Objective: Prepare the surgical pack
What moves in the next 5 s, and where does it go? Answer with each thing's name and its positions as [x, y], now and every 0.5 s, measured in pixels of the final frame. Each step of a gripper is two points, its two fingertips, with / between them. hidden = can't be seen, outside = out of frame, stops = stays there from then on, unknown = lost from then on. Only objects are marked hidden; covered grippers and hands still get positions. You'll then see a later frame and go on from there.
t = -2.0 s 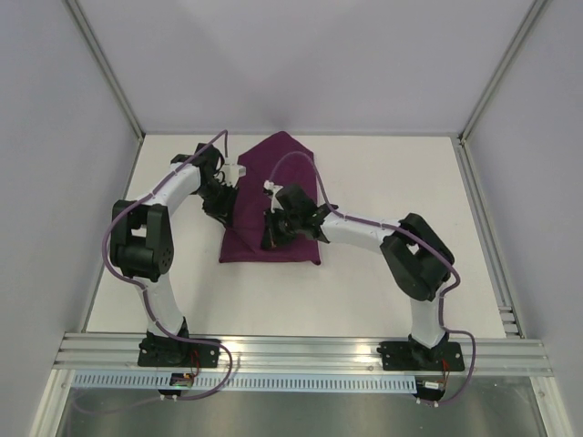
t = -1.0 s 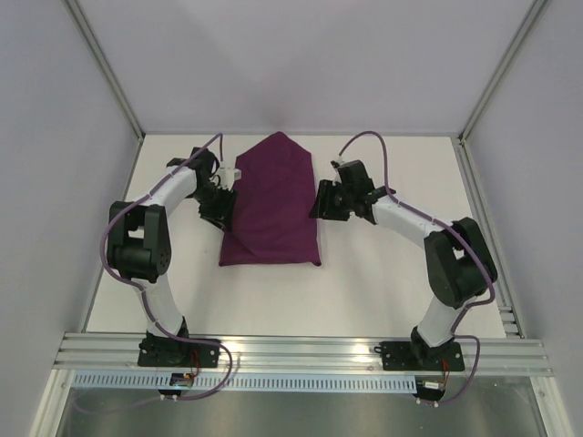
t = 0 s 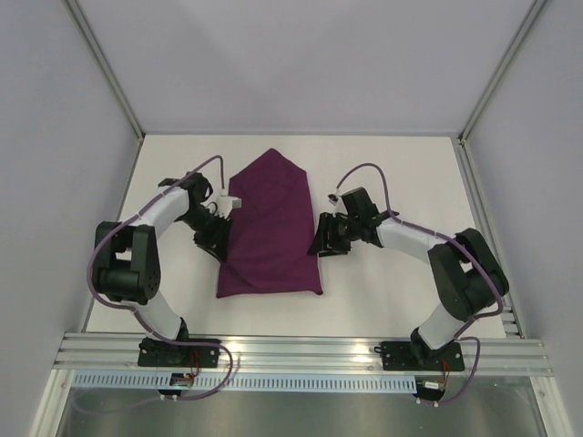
purple cloth wrap: [270, 230] [270, 230] [270, 230] [270, 229] [270, 229] [270, 229] [270, 229] [270, 230] [270, 236] [270, 252] [269, 260]
robot's left gripper: [222, 258]/[226, 259] [223, 198]/[229, 200] [232, 220]/[237, 220] [228, 192]/[235, 193] [219, 188]/[229, 189] [222, 192]/[232, 192] [233, 192]/[233, 192] [232, 183]/[232, 183] [230, 193]/[230, 193] [228, 225]/[228, 225] [224, 249]/[224, 249]
robot's right gripper: [309, 252]/[319, 254] [303, 189]/[305, 189] [303, 204]/[303, 204] [299, 177]/[299, 178] [302, 170]/[308, 174] [304, 173]/[310, 178] [302, 178]/[303, 178] [307, 180]/[307, 180] [312, 180]/[312, 180] [311, 213]/[311, 213] [306, 236]/[321, 239]

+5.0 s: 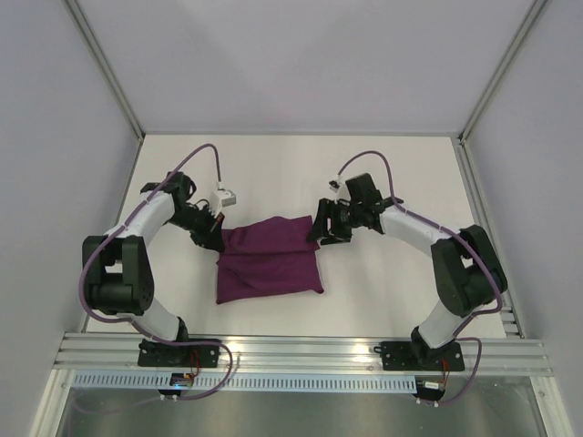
purple cloth wrap: [269, 260] [268, 260] [267, 260] [267, 259] [268, 255] [268, 254] [267, 258] [266, 266] [266, 270] [265, 244] [264, 234]
robot's left gripper: [224, 249]/[224, 249] [222, 250]/[222, 250] [222, 250]/[222, 250] [221, 251]/[221, 251] [221, 250]/[221, 250] [221, 250]/[221, 250] [215, 244]/[222, 254] [210, 245]/[219, 255] [208, 251]/[219, 259] [212, 239]/[223, 246] [220, 214]/[232, 224]
robot's right gripper: [307, 239]/[320, 242] [284, 206]/[299, 207] [268, 228]/[271, 229] [267, 222]/[267, 222] [266, 214]/[269, 215] [264, 217]/[264, 217] [263, 242]/[263, 242] [264, 305]/[264, 305] [272, 320]/[272, 320] [262, 293]/[262, 293] [268, 274]/[273, 269]

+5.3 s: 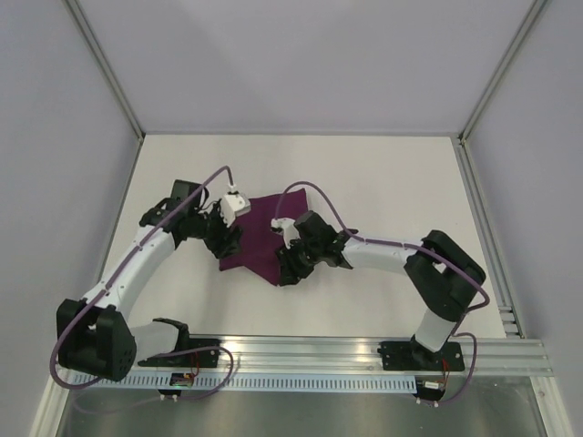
purple cloth wrap: [264, 234] [264, 234] [264, 234] [264, 233] [263, 231] [262, 230] [260, 228] [257, 225] [255, 223] [251, 221] [247, 219]
robot's left gripper: [231, 234]/[241, 250] [242, 247]/[245, 271] [239, 246]/[241, 266] [241, 256]/[241, 256] [243, 253]/[243, 253] [244, 250]/[244, 250] [244, 249]/[244, 249] [244, 248]/[244, 248] [242, 246]/[242, 246] stops
robot's right gripper: [279, 283]/[285, 277] [276, 271]/[277, 270] [269, 266]/[270, 266] [265, 267]/[265, 267] [257, 259]/[257, 259] [255, 248]/[255, 248] [261, 238]/[261, 238] [273, 226]/[274, 226] [272, 224]/[272, 224] [255, 233]/[255, 233] [251, 223]/[251, 224]

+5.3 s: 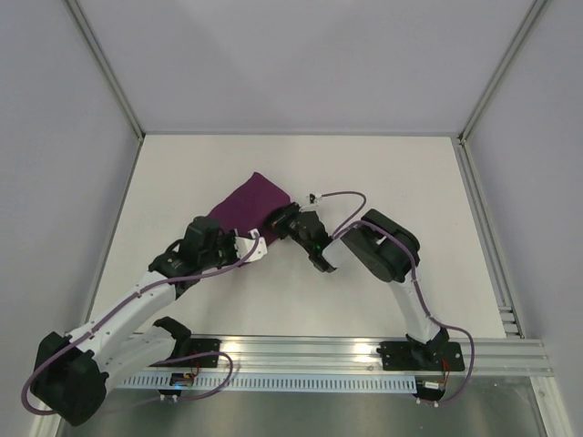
purple cloth wrap: [245, 218] [247, 223] [249, 227] [250, 228] [250, 229] [250, 229] [236, 228] [217, 227] [216, 228] [210, 221] [208, 220]
robot's left gripper: [239, 244]/[239, 244] [236, 253]/[236, 253] [232, 259]/[232, 271] [246, 236]/[249, 244] [239, 245]/[242, 252] [237, 240]/[242, 250] [212, 232]/[220, 243] [206, 234]/[214, 245] stops
robot's right gripper: [259, 211]/[260, 213] [287, 221]/[288, 221] [294, 211]/[298, 212] [270, 210]/[270, 210] [275, 228]/[275, 228] [295, 237]/[297, 237] [278, 228]/[278, 228] [247, 218]/[247, 218] [240, 248]/[240, 248] [233, 235]/[233, 235] [238, 208]/[239, 208]

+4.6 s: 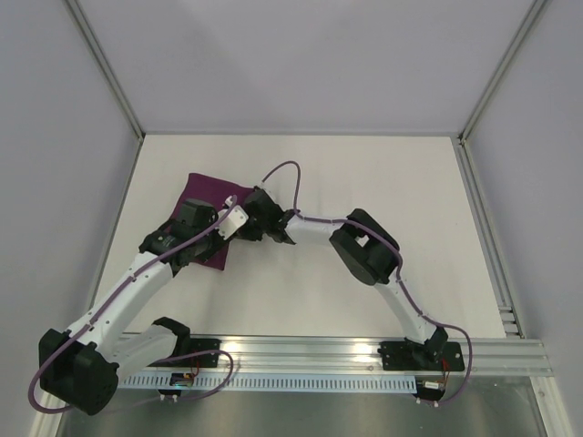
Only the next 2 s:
robot's left gripper: [204, 237]/[212, 247] [203, 237]/[211, 247] [181, 250]/[191, 258] [140, 265]/[159, 269] [132, 271]/[154, 274]
robot's right gripper: [234, 233]/[234, 233] [239, 210]/[240, 210] [268, 210]/[271, 210] [359, 198]/[388, 209] [394, 208]/[425, 220]

